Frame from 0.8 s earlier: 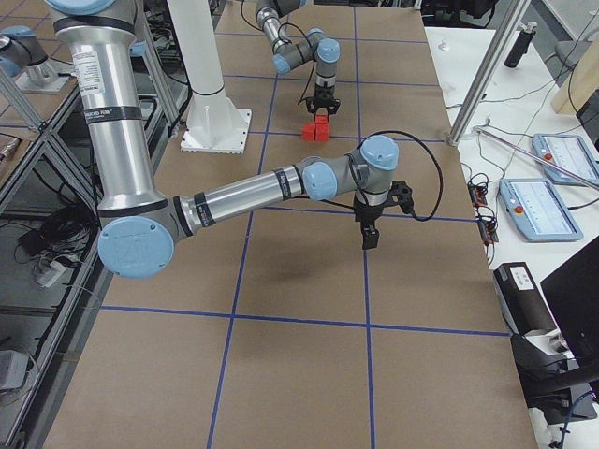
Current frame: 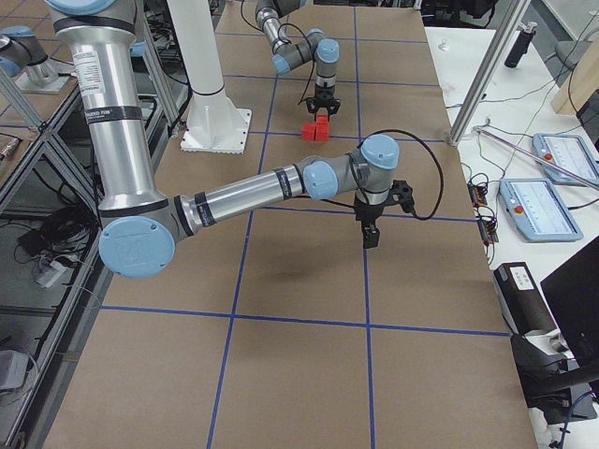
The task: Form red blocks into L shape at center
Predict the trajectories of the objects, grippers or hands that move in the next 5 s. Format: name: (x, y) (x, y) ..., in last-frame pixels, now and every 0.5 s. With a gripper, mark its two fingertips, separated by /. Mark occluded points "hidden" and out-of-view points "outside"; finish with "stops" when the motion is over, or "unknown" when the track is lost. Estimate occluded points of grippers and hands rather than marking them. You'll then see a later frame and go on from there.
robot's left gripper: (327, 121)/(315, 121) (327, 122)/(315, 121) (329, 122)/(315, 121) (332, 120)/(314, 119) (340, 108)/(320, 108) (363, 82)/(343, 86) (370, 41)/(355, 47) (358, 0)/(349, 9) outside stops
robot's right gripper: (359, 221)/(367, 246) (359, 221)/(367, 246) (359, 221)/(367, 246) (359, 221)/(367, 246) (360, 226)/(368, 252) (347, 256)/(356, 286) (323, 284)/(330, 317) (313, 293)/(319, 326) (309, 296)/(313, 330) stops

